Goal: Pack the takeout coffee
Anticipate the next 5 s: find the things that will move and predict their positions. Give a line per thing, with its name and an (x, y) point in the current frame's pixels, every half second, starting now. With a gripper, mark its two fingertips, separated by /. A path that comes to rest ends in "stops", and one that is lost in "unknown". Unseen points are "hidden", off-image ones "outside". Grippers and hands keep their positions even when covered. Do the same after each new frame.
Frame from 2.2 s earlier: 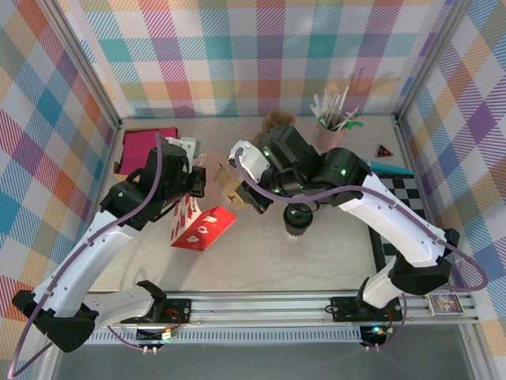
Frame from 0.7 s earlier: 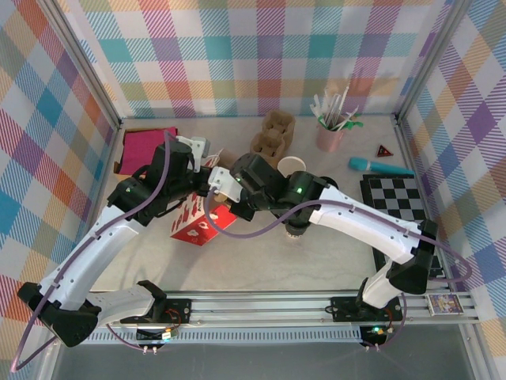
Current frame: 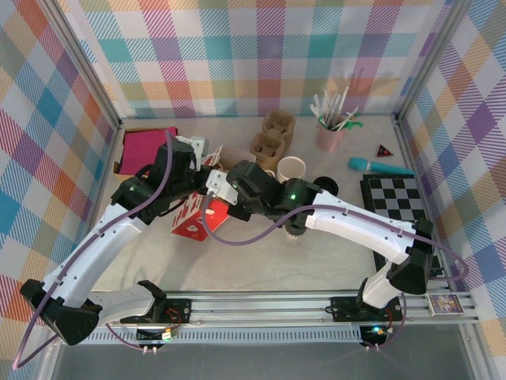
red and white paper bag: (213, 196) (215, 192) (219, 188) (219, 188) (221, 191) (225, 198) (224, 204) (218, 215) (216, 218) stops
brown pulp cup carrier: (225, 181) (224, 181) (224, 180) (223, 181) (226, 187) (232, 196) (229, 210) (221, 218) (215, 224) stops
robot's left gripper: (213, 172)/(214, 172) (212, 169)/(213, 169) (212, 166)/(213, 166) (212, 166)/(212, 165) (214, 164)/(215, 163) (219, 166)/(220, 166) (218, 180)/(218, 180) (218, 186)/(218, 186) (214, 202)/(214, 202) stops
robot's right gripper: (227, 195)/(227, 194) (227, 191)/(227, 190) (225, 189)/(226, 188) (224, 190)/(224, 188) (218, 198)/(221, 190) (226, 202)/(230, 194) (244, 223)/(247, 217) (239, 261)/(241, 255) (237, 264)/(242, 254) (232, 242)/(238, 231) (223, 253)/(225, 242)

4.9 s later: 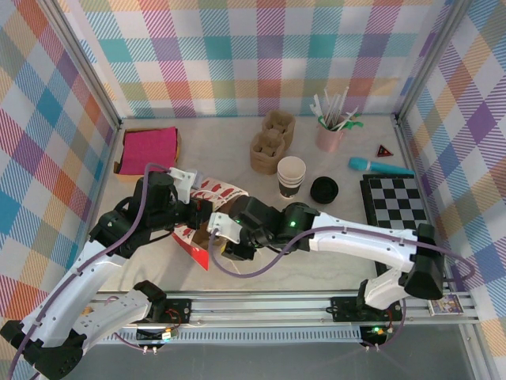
red and white paper bag: (213, 218) (212, 218) (212, 218) (211, 218) (209, 218) (206, 218) (206, 218) (209, 218) (213, 218) (213, 216) (214, 206)
robot's left gripper: (213, 206)/(214, 206) (212, 206)/(213, 206) (212, 207)/(213, 208) (212, 207)/(212, 207) (212, 206)/(212, 206) (210, 206)/(211, 206) (208, 207)/(209, 207) (208, 207)/(209, 207) (208, 207)/(208, 207) (206, 207)/(207, 207) (206, 198)/(206, 198)
robot's right gripper: (223, 250)/(226, 239) (218, 255)/(219, 245) (215, 257)/(215, 247) (212, 253)/(211, 243) (210, 246)/(209, 233) (211, 245)/(210, 233) (214, 245)/(213, 232) (212, 248)/(211, 235) (206, 246)/(205, 236) (206, 244)/(205, 241) (203, 237)/(203, 235)

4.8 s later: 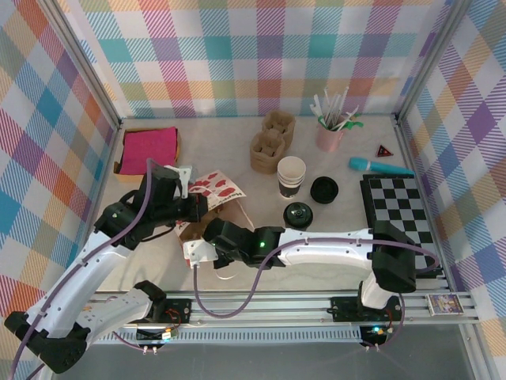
red and white paper bag: (213, 211) (216, 198) (213, 204) (210, 201) (207, 197) (196, 196) (188, 195) (203, 200) (215, 207) (214, 212) (209, 217)
brown pulp cup carrier: (206, 224) (210, 211) (212, 215) (209, 212) (207, 209) (202, 209) (199, 210) (209, 215) (218, 216) (216, 218) (212, 221)
robot's left gripper: (205, 203)/(206, 203) (205, 192)/(206, 192) (205, 194)/(205, 194) (206, 190)/(206, 189) (205, 187)/(206, 187) (201, 184)/(201, 184) (198, 183)/(199, 182) (198, 183)/(198, 183) (199, 188)/(200, 188) (202, 195)/(203, 195) (204, 210)/(204, 210)
robot's right gripper: (204, 243)/(204, 241) (203, 230)/(203, 228) (203, 241)/(204, 239) (199, 232)/(200, 230) (197, 231)/(198, 229) (182, 238)/(183, 236) (177, 237)/(178, 235) (178, 238)/(184, 228) (188, 238)/(197, 226) (232, 208)/(249, 194) (226, 246)/(235, 232)

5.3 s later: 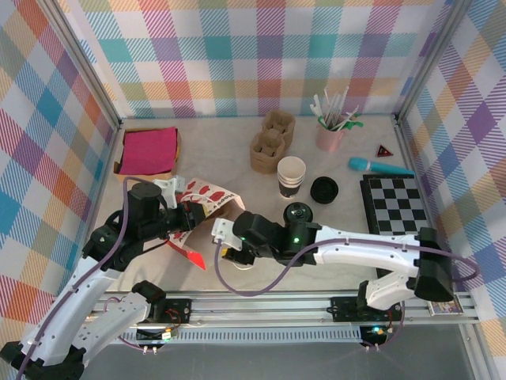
red and white paper bag: (206, 219) (205, 224) (205, 224) (203, 224) (204, 223) (206, 221) (203, 218) (182, 216) (177, 222) (163, 227) (161, 225)
brown pulp cup carrier: (210, 223) (206, 226) hidden hidden hidden (207, 224) (208, 220) (211, 211) (239, 209) (250, 212) (247, 220)
robot's left gripper: (205, 210)/(206, 210) (206, 210)/(206, 210) (207, 211)/(207, 210) (206, 209)/(207, 209) (206, 209)/(207, 209) (203, 208)/(203, 208) (200, 204)/(200, 204) (190, 188)/(191, 188) (167, 186)/(167, 186) (141, 188)/(142, 188) (139, 188)/(139, 188)
robot's right gripper: (224, 251)/(229, 235) (212, 252)/(213, 234) (210, 246)/(209, 229) (207, 239)/(206, 222) (206, 232)/(205, 215) (207, 225)/(207, 221) (205, 224)/(205, 222) (222, 225)/(222, 223) (254, 224)/(254, 222) (258, 228)/(259, 226) (238, 235)/(240, 233)

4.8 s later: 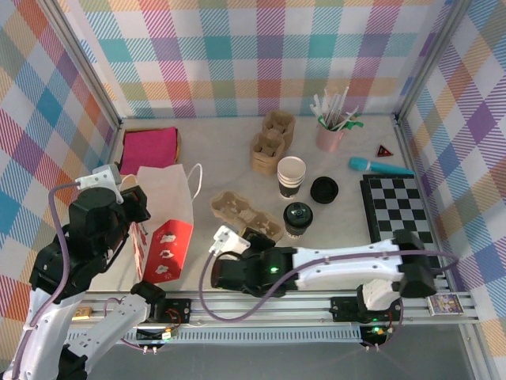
red and white paper bag: (161, 227) (162, 222) (166, 224) (171, 223) (169, 225) stops
brown pulp cup carrier: (247, 217) (248, 224) (247, 232) (245, 236) (246, 237) (246, 237) (246, 237) (246, 237) (244, 236) (243, 235) (242, 231)
robot's right gripper: (245, 232)/(247, 229) (241, 235)/(243, 233) (228, 248)/(240, 235) (248, 252)/(254, 223) (243, 248)/(241, 227) (245, 245)/(241, 224) (246, 244)/(240, 223) (247, 244)/(240, 224) (245, 244)/(239, 228) (244, 240)/(240, 231) (240, 233)/(237, 223)

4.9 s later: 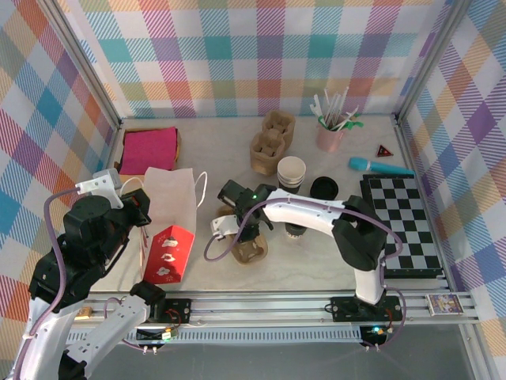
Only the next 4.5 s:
red and white paper bag: (168, 226) (170, 226) (185, 224) (198, 221) (204, 217) (205, 218) (200, 220) stops
brown pulp cup carrier: (242, 234) (251, 212) (253, 187) (238, 177) (221, 182) (217, 200) (210, 221) (208, 226) stops
robot's left gripper: (143, 189)/(143, 189) (146, 188)/(146, 188) (171, 187)/(172, 186) (185, 184)/(185, 184) (190, 188)/(190, 188) (191, 187)/(191, 187) (192, 188)/(192, 188) (195, 193)/(196, 193) (195, 198)/(195, 198) (197, 203)/(197, 203)
robot's right gripper: (240, 237)/(237, 228) (249, 218)/(248, 205) (252, 195)/(254, 179) (230, 170)/(233, 154) (217, 182)/(221, 172) (215, 195)/(218, 186) (212, 201)/(214, 193) (220, 229)/(223, 216) (212, 228)/(216, 214) (215, 234)/(218, 209)

